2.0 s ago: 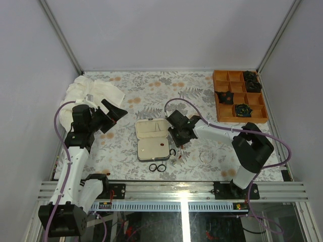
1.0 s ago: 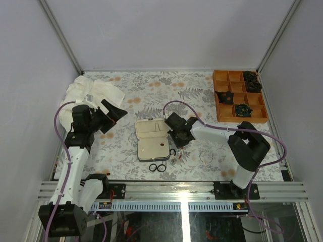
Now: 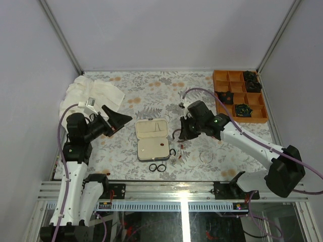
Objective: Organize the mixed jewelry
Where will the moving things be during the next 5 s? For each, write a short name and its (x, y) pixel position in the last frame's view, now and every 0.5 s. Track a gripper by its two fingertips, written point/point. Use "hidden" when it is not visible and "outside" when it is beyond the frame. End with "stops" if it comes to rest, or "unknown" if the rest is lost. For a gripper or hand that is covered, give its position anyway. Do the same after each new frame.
small silver earring: hidden hidden (179, 110) (180, 113) (180, 116) (180, 116) (180, 116) (181, 116) (180, 117) stops
robot's left gripper: (126, 124)/(133, 118) (144, 128)/(147, 126) (164, 133)/(167, 131) (170, 116)/(173, 113) (179, 115)/(179, 109) (180, 115)/(180, 111) (180, 116)/(180, 113) (181, 116)/(181, 114) (181, 116)/(181, 115) stops
robot's right gripper: (180, 137)/(180, 137) (176, 122)/(176, 122) (180, 110)/(180, 110) (181, 112)/(181, 112) (182, 116)/(182, 116) (182, 116)/(182, 116) (182, 116)/(182, 116) (181, 117)/(181, 117) (181, 117)/(181, 117) (180, 117)/(180, 118) (180, 118)/(181, 122)

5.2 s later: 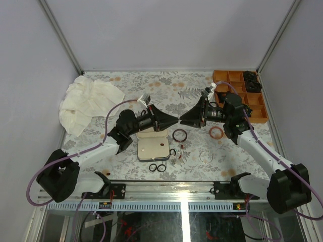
small silver earring: (179, 120) (172, 127) (162, 133) (150, 136) hidden hidden hidden hidden hidden hidden hidden
robot's left gripper: (179, 119)/(179, 119) (175, 123)/(175, 122) (161, 133)/(162, 132) (149, 137)/(149, 136) (143, 139)/(144, 138) (144, 143)/(145, 142) (148, 145)/(150, 145) (152, 146)/(153, 145) stops
robot's right gripper: (180, 118)/(181, 122) (182, 118)/(184, 121) (189, 123)/(196, 124) (187, 128)/(194, 128) (184, 129)/(192, 129) stops

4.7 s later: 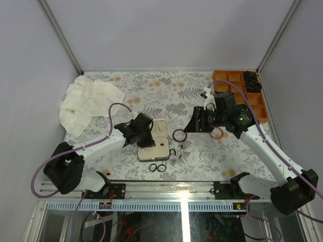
robot's left gripper: (154, 146)/(155, 145) (153, 146)/(154, 145) (153, 147)/(154, 147) (153, 147)/(154, 146) (153, 147)/(154, 147) (153, 147)/(154, 147) (152, 148)/(155, 147) (154, 143)/(159, 142) (148, 140)/(154, 137) (148, 162)/(150, 162) (147, 166)/(148, 165)
robot's right gripper: (184, 130)/(192, 130) (184, 131)/(191, 131) (184, 131)/(191, 131) (183, 131)/(191, 132) (183, 131)/(190, 131) (183, 131)/(190, 131) (183, 131)/(190, 131) (183, 131)/(191, 131) (185, 127)/(193, 128) (183, 119)/(191, 120) (171, 104)/(180, 106)

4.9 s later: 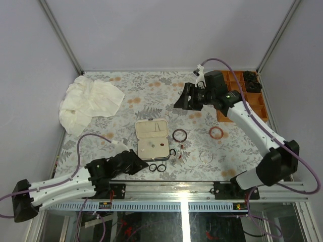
navy jewelry case with cream lining: (152, 140) (152, 140) (153, 136) (154, 133) (156, 131) (157, 132) (156, 132) stops
small silver earring: (153, 146) (153, 146) (152, 141) (152, 138) (153, 133) (155, 131) (155, 131) (155, 131) (155, 131) hidden hidden
robot's left gripper: (148, 166)/(148, 165) (148, 167)/(148, 166) (143, 157)/(143, 157) (139, 149)/(140, 149) (137, 140)/(137, 140) (141, 134)/(141, 134) (140, 130)/(140, 130) (139, 131)/(139, 131) (134, 129)/(134, 129) (132, 131)/(132, 130) (133, 133)/(133, 133)
robot's right gripper: (174, 106)/(183, 108) (163, 99)/(170, 101) (158, 103)/(165, 104) (158, 109)/(165, 111) (160, 111)/(167, 112) (161, 114)/(167, 115) (158, 113)/(164, 115) (157, 116)/(163, 117) (155, 119)/(160, 121) (152, 125)/(156, 125) (152, 129)/(154, 129)

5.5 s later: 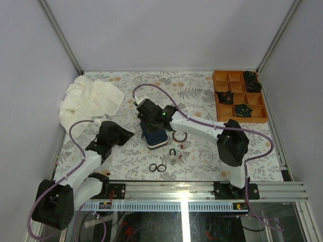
robot's left gripper: (133, 134)/(133, 134) (136, 138)/(136, 138) (141, 136)/(141, 136) (143, 138)/(143, 138) (144, 139)/(144, 139) (141, 135)/(141, 135) (142, 139)/(142, 139) (141, 135)/(141, 135) stops
robot's right gripper: (147, 129)/(150, 127) (148, 135)/(151, 134) stops

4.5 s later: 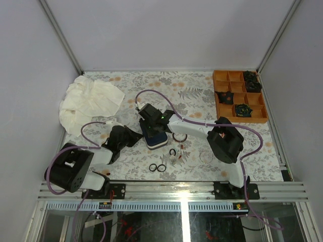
navy jewelry case with cream lining: (154, 133) (154, 133) (154, 133) (154, 133) (154, 133) (154, 133) (154, 133) (152, 131) (148, 127) (145, 124) (147, 126)
robot's left gripper: (144, 135)/(144, 135) (144, 136)/(144, 136) (144, 136)/(144, 136) (144, 136)/(144, 136) (144, 136)/(144, 136) (144, 136)/(144, 136) (144, 136)/(144, 136) (144, 136)/(144, 136) (145, 137)/(145, 137) (165, 143)/(165, 143) (160, 137)/(160, 137)
robot's right gripper: (148, 137)/(151, 135) (148, 137)/(150, 136) (148, 137)/(150, 136) (148, 137)/(150, 136) (148, 137)/(150, 136) (147, 137)/(150, 136) (146, 137)/(149, 136) (146, 137)/(148, 136) (145, 136)/(148, 136) (140, 131)/(142, 131) (134, 132)/(140, 129)

